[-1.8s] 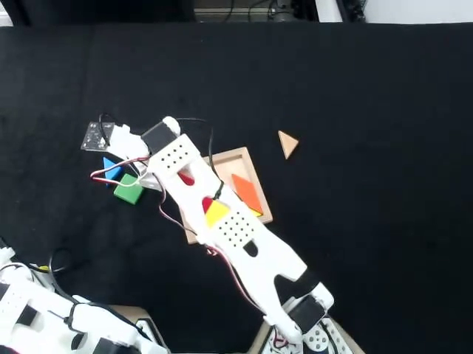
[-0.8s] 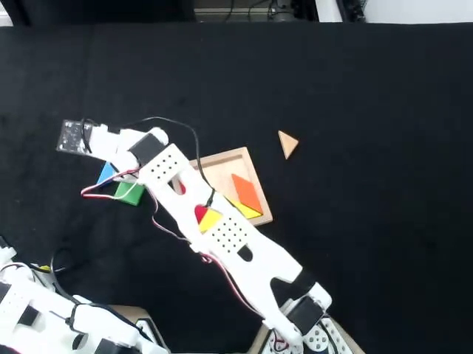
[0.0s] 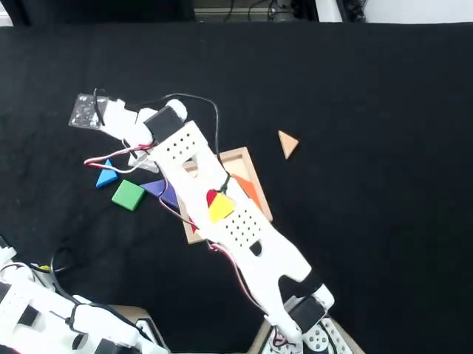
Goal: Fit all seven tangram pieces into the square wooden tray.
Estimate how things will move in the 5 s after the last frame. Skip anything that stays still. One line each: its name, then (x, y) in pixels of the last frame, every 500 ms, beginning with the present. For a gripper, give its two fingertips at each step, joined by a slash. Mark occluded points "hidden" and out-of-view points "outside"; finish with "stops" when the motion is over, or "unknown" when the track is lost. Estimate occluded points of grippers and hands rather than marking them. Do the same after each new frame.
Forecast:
purple triangle: (163, 190) (163, 190) (163, 190) (162, 189) (157, 186) (150, 184) hidden hidden hidden hidden (134, 177)
green square: (128, 195) (128, 195) (128, 195) (128, 195) (128, 195) (127, 196) (124, 198) (122, 199) (120, 201) stops
right gripper: (148, 168)/(154, 153) (161, 171)/(170, 156) (165, 176)/(175, 162) (170, 192)/(180, 177) (158, 192)/(168, 178) (147, 188)/(156, 175) (144, 191)/(152, 177) (141, 193)/(149, 180) (138, 194)/(145, 181) (137, 190)/(144, 177) (137, 185)/(143, 173)
left gripper: (51, 280)/(47, 269) (47, 285)/(43, 274) (53, 233)/(55, 219) (77, 267)/(80, 256) stops

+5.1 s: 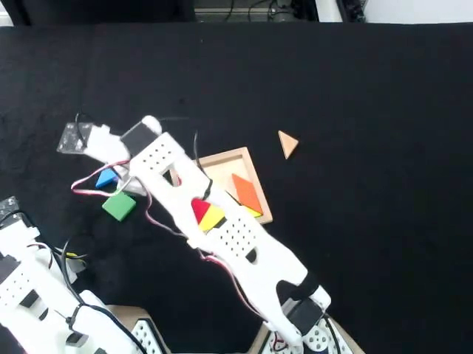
purple triangle: (134, 177) (199, 169) (264, 161) (235, 160) (230, 156) (231, 161) (232, 162) (232, 163) (232, 163) hidden hidden
right gripper: (137, 184)/(143, 172) (199, 174)/(205, 162) (262, 164)/(268, 151) (239, 169)/(245, 156) (236, 166)/(241, 154) (236, 171)/(241, 158) (235, 171)/(240, 159) (235, 172)/(240, 160) (232, 174)/(237, 161) (225, 176)/(231, 162) (225, 179)/(231, 164)

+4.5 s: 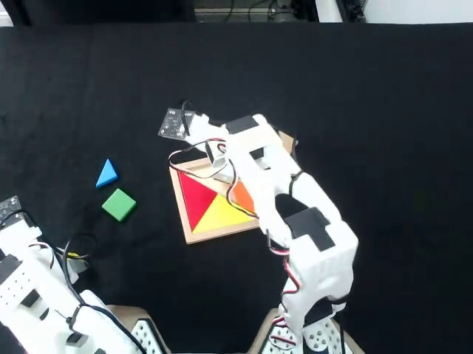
orange parallelogram: (245, 197) (245, 198) (245, 201) (245, 201) (245, 201) (246, 199) (248, 201) (249, 204) stops
right gripper: (225, 176)/(231, 162) (225, 179)/(231, 164) (220, 184)/(226, 170) (214, 193)/(220, 180) (215, 190)/(221, 177) (223, 182)/(229, 170) (227, 181)/(234, 169) (237, 178)/(244, 166) (252, 170)/(259, 159) (272, 158)/(282, 149) (287, 149)/(298, 141)

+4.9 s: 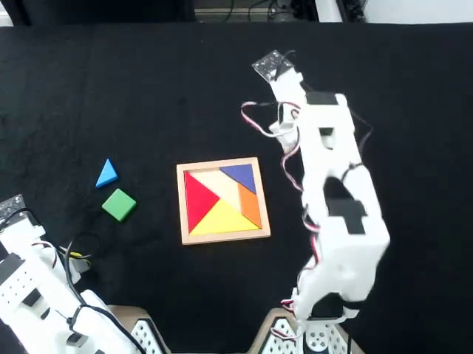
tan triangle: hidden hidden hidden hidden (279, 173) (284, 171) (291, 169) (291, 167) (289, 165) (287, 165) (285, 167)
right gripper: (288, 149)/(299, 141) (282, 147)/(294, 139) (275, 146)/(288, 138) (276, 156)/(290, 149) (279, 171)/(295, 164) (289, 171)/(304, 165) (299, 167)/(314, 162) (294, 165)/(310, 160) (284, 163)/(302, 157) (278, 163)/(296, 157) (275, 167)/(294, 160)

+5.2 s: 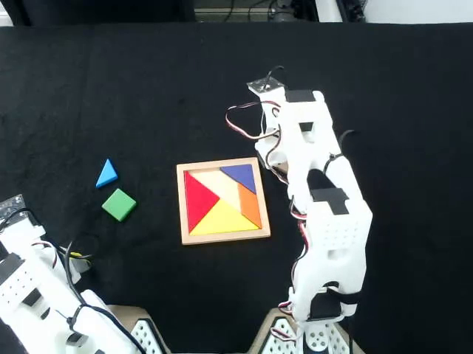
tan triangle: (284, 167) (284, 167) (284, 167) (284, 167) hidden hidden hidden (236, 201) (236, 200) (234, 199) (232, 198)
right gripper: (274, 169)/(293, 161) (275, 168)/(292, 161) (276, 167)/(291, 161) (270, 172)/(283, 166) (253, 184)/(266, 178) (235, 197)/(248, 190) (229, 200)/(243, 195) (232, 199)/(245, 195) (232, 199)/(245, 195) (229, 198)/(242, 193) (225, 197)/(238, 191)

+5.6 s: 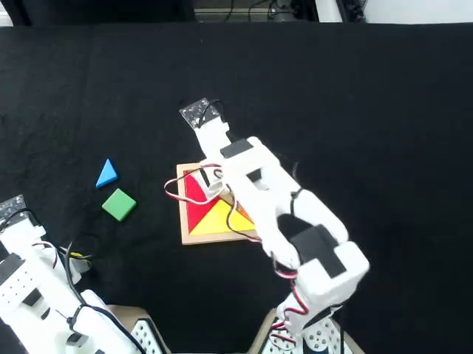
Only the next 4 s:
right gripper: (221, 196)/(233, 189) (224, 198)/(237, 190) (228, 197)/(243, 189) (225, 192)/(240, 184) (225, 193)/(239, 185) (225, 192)/(239, 183) (218, 199)/(231, 189) (218, 195)/(230, 186) (219, 191)/(231, 182)

